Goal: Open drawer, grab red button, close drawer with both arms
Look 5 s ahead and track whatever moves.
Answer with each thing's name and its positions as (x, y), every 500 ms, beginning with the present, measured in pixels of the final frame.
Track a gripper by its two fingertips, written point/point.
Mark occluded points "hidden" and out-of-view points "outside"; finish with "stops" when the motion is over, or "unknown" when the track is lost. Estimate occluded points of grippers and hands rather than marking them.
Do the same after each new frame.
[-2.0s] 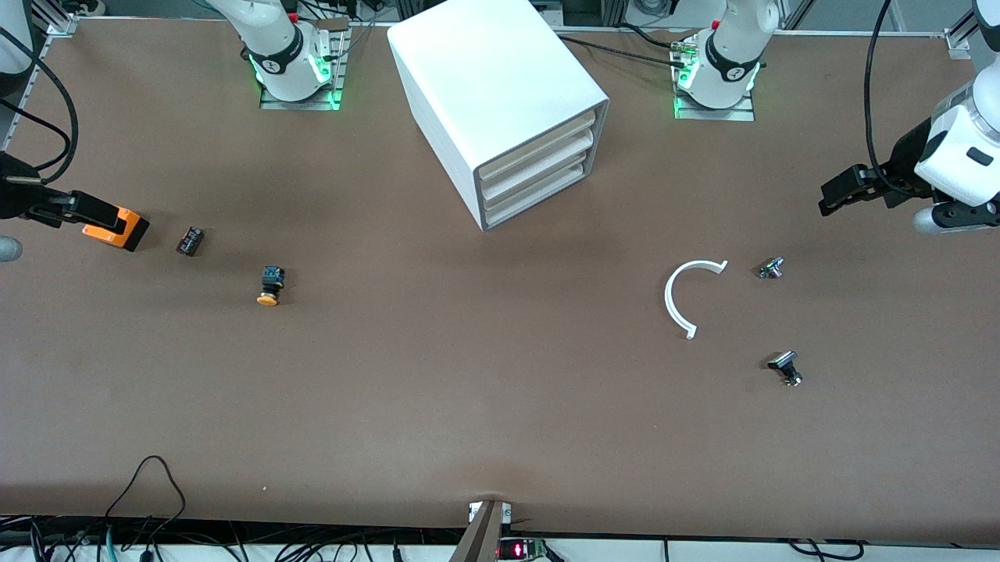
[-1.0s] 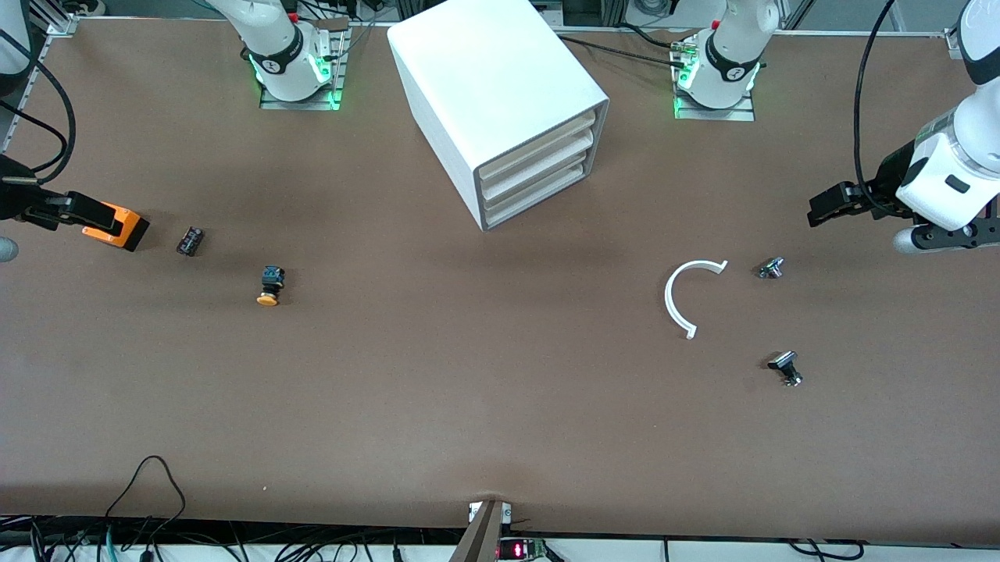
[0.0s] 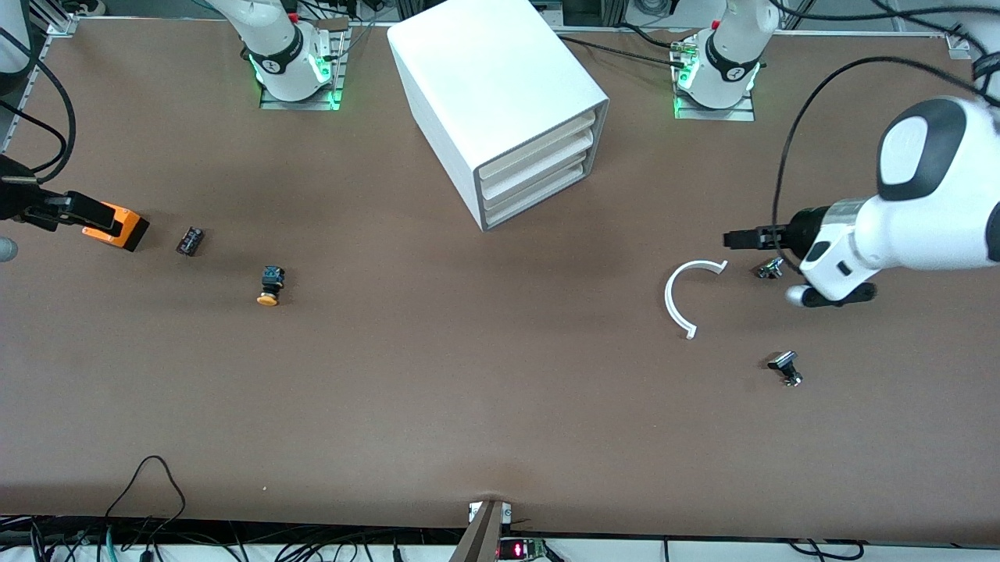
white drawer: (508, 119) (508, 119) (508, 119) (508, 119) (508, 119) (508, 119) (508, 119) (546, 176) (562, 200) stops
red push button: hidden hidden hidden hidden hidden hidden hidden (542, 192) (559, 217) stops
robot's left gripper: (725, 240)/(769, 236) (614, 241)/(642, 238) (554, 199)/(576, 201) (541, 169)/(564, 175) (542, 165)/(557, 170) (544, 164)/(563, 169) (539, 155)/(548, 158) (588, 216)/(594, 220) (605, 239)/(617, 247) (701, 270)/(737, 294) (814, 218)/(872, 233)
robot's right gripper: (58, 225)/(116, 231) (58, 225)/(116, 231) (58, 225)/(116, 231) (60, 225)/(118, 231) (62, 225)/(120, 231) (63, 225)/(122, 230) (64, 225)/(122, 230) (65, 225)/(124, 230) (68, 225)/(127, 230) (74, 236)/(132, 239) (189, 258)/(245, 249)

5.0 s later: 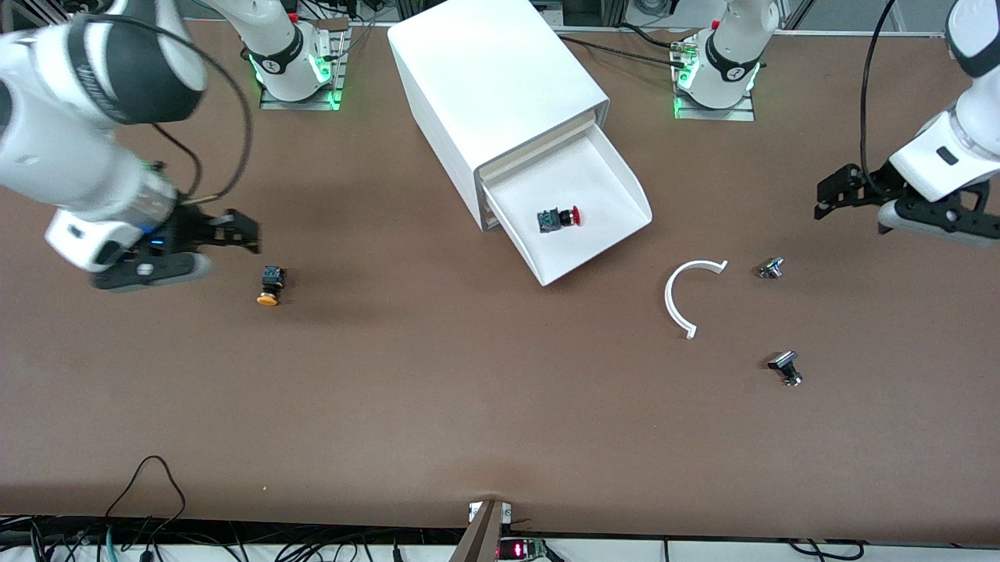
red push button: (559, 217) (559, 217) (559, 217) (559, 217) (559, 217) (559, 217) (559, 217) (560, 217) (565, 216) (534, 239) (438, 278)
robot's left gripper: (819, 214)/(878, 227) (832, 212)/(895, 212) (840, 220)/(901, 218) (839, 220)/(900, 219) (839, 220)/(899, 219) (839, 220)/(899, 219) (839, 220)/(899, 219) (839, 220)/(899, 218) (840, 221)/(900, 219) (826, 221)/(885, 220) (750, 262)/(798, 260)
robot's right gripper: (203, 259)/(258, 249) (394, 254)/(440, 226) (513, 253)/(544, 215) (550, 254)/(562, 211) (548, 244)/(550, 204) (541, 244)/(542, 204) (542, 243)/(543, 206) (545, 237)/(545, 213) (550, 233)/(550, 216) (540, 234)/(547, 216) (383, 299)/(404, 286)

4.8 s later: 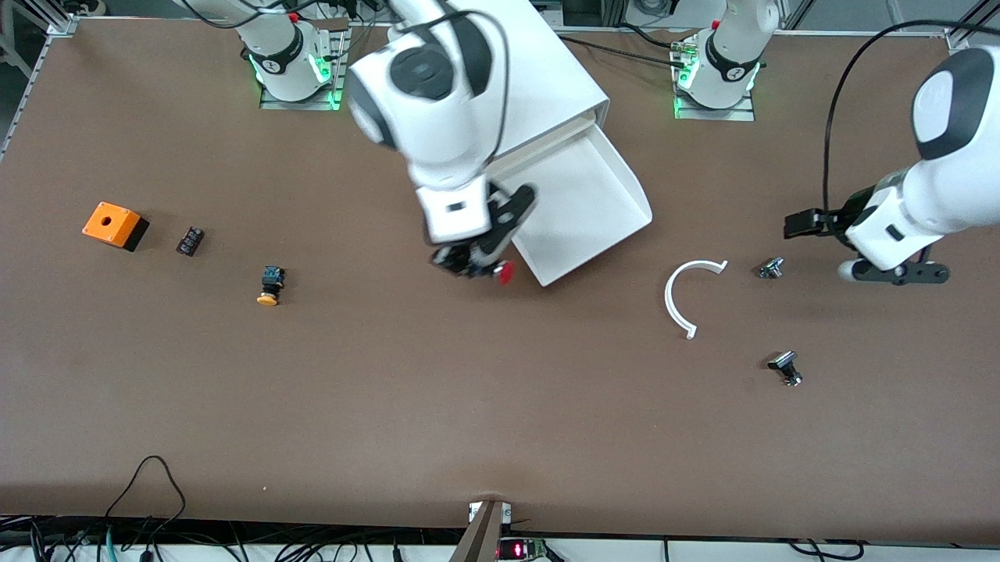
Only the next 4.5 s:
white drawer: (562, 200) (562, 200) (552, 184) (523, 142) (514, 128) (511, 124) stops
red push button: (491, 270) (379, 286) (311, 295) (318, 289) stops
robot's left gripper: (787, 234)/(840, 236) (676, 285)/(718, 275) (616, 269)/(653, 255) (563, 215)/(603, 211) (549, 175)/(590, 178) (582, 223)/(624, 221) (710, 270)/(759, 272) (835, 217)/(899, 230) (815, 218)/(881, 233) (820, 217)/(886, 230)
robot's right gripper: (468, 275)/(482, 258) (319, 297)/(342, 291) (295, 280)/(314, 281) (306, 275)/(325, 276) (288, 277)/(325, 281) (248, 283)/(295, 290) (174, 268)/(228, 279) (57, 220)/(117, 227) (65, 224)/(125, 228) (72, 213)/(131, 216)

